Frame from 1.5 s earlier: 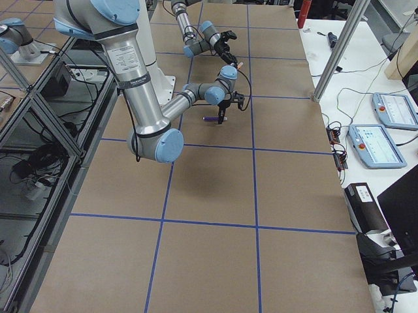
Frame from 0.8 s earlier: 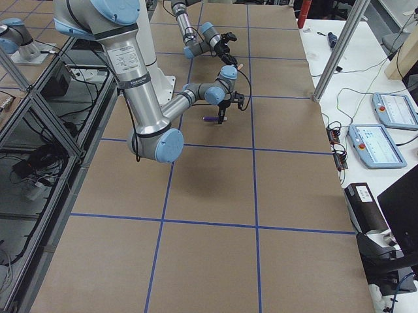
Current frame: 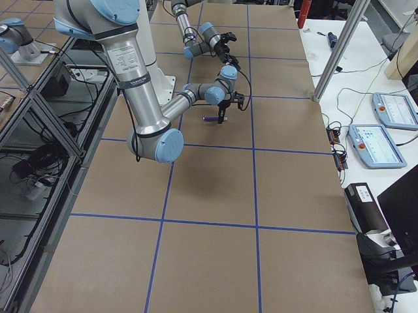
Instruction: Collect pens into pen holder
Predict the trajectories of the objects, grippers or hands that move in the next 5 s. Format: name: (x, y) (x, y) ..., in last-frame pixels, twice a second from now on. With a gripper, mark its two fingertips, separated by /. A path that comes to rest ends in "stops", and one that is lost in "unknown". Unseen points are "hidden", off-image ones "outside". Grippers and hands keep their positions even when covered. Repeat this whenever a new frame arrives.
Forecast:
purple pen: (215, 119) (215, 119) (215, 119) (215, 119) (215, 118) (218, 114) (230, 97) (245, 77) (243, 68) (234, 65) (230, 70)
robot's left gripper: (240, 71)/(233, 71) (240, 71)/(232, 70) (240, 71)/(232, 70) (240, 71)/(232, 69) (240, 71)/(232, 69) (240, 70)/(233, 69) (247, 66)/(240, 66) (258, 56)/(253, 57) (261, 37)/(258, 38) stops
robot's right gripper: (220, 116)/(220, 123) (220, 116)/(220, 122) (220, 117)/(220, 122) (220, 117)/(219, 122) (219, 118)/(219, 122) (221, 115)/(221, 117) (242, 92)/(242, 95) (255, 73)/(255, 75) (244, 61)/(245, 63) (237, 61)/(238, 63) (232, 68)/(234, 70)

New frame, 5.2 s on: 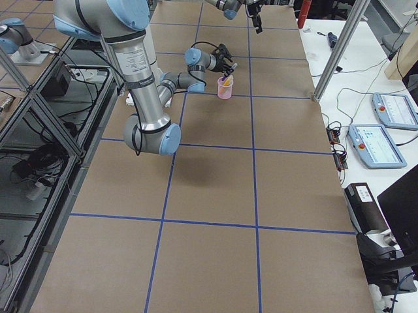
purple pen: (229, 72) (228, 77) (227, 81) (226, 86) hidden hidden hidden hidden hidden (226, 86) (226, 86)
robot's left gripper: (261, 34)/(259, 36) (261, 35)/(258, 36) (261, 35)/(258, 37) (262, 33)/(260, 35) (266, 20)/(264, 22) (268, 5)/(267, 11) (266, 1)/(265, 9) (260, 2)/(258, 9) (254, 1)/(251, 7) outside/(245, 3) outside/(239, 2)
robot's right gripper: (232, 69)/(233, 71) (231, 72)/(232, 74) (231, 72)/(233, 75) (228, 64)/(234, 74) (231, 65)/(238, 77) (241, 92)/(243, 104) (244, 114)/(244, 125) (252, 132)/(254, 145) (256, 171)/(257, 190) (248, 206)/(249, 230) (240, 209)/(239, 234)

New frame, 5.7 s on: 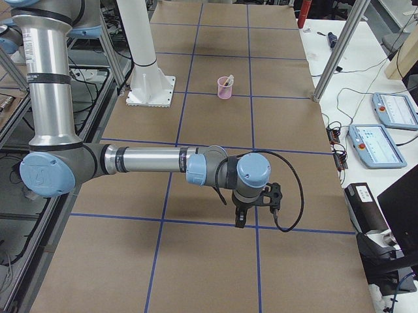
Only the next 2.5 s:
robot's right gripper: (241, 197)/(238, 221) (234, 197)/(232, 221) stops

